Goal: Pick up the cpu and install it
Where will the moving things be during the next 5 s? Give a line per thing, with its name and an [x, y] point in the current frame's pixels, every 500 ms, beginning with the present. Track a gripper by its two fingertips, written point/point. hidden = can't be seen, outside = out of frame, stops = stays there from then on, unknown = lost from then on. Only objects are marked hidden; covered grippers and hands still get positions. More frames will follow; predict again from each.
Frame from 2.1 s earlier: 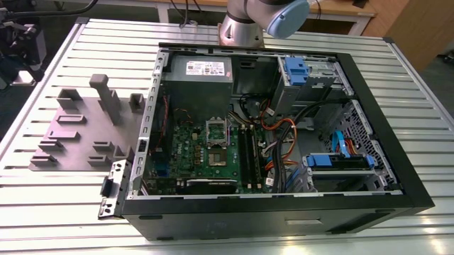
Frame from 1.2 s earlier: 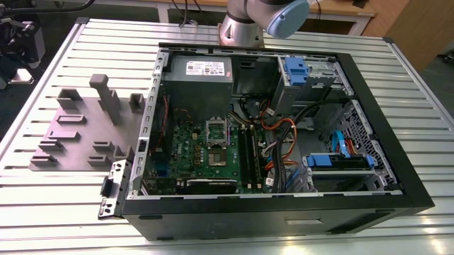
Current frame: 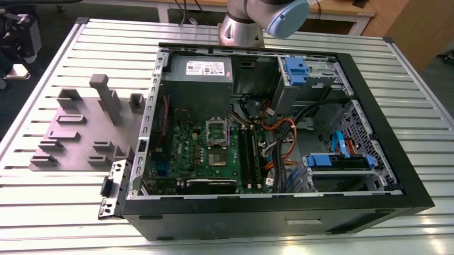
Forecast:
silver square CPU: [17, 72] [16, 69] [15, 69] [12, 66] [9, 62] [6, 59] [3, 55] [1, 51] [0, 47] [0, 45] [0, 43]
gripper: [38, 78]/[16, 78] [37, 76]/[14, 75] [36, 75]/[14, 75] [35, 74]/[12, 73] [32, 70]/[9, 69] [28, 65]/[5, 64] [25, 61]/[1, 61] [23, 58]/outside [21, 55]/outside [18, 52]/outside [16, 49]/outside

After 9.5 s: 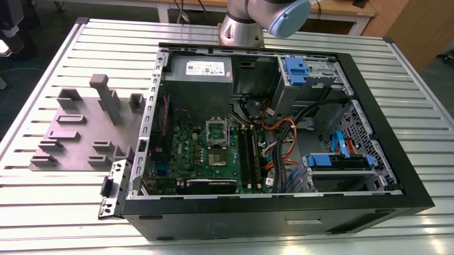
silver square CPU: [0, 48] [0, 48] [1, 48] [2, 48] [3, 48] [5, 48] [6, 48] [8, 48] [10, 48] [12, 48] [14, 49]
gripper: [21, 56]/outside [21, 56]/outside [22, 56]/outside [24, 56]/outside [25, 56]/outside [26, 56]/outside [27, 56]/[1, 55] [28, 56]/[3, 55] [31, 56]/[6, 55] [34, 56]/[9, 55] [36, 56]/[10, 55]

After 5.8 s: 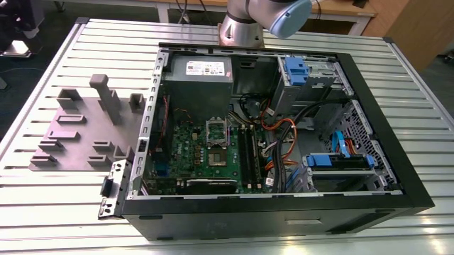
silver square CPU: [17, 49] [18, 49] [20, 49] [21, 49] [22, 49] [23, 49] [24, 49] [27, 49] [30, 49] [33, 49] [35, 50]
gripper: [39, 56]/[13, 55] [40, 56]/[14, 55] [40, 56]/[15, 55] [41, 56]/[16, 55] [43, 56]/[17, 55] [43, 56]/[18, 55] [45, 56]/[19, 55] [46, 56]/[20, 55] [47, 56]/[21, 55] [48, 56]/[22, 55] [55, 56]/[30, 56]

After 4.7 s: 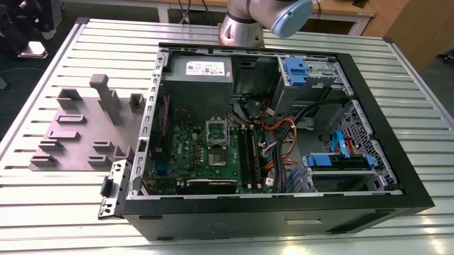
silver square CPU: [34, 50] [35, 50] [37, 50] [38, 50] [39, 50] [41, 50] [42, 50] [43, 50] stops
gripper: [51, 56]/[25, 55] [55, 56]/[30, 56] [57, 56]/[31, 56] [58, 57]/[33, 56] [59, 57]/[34, 56] [61, 57]/[36, 56] stops

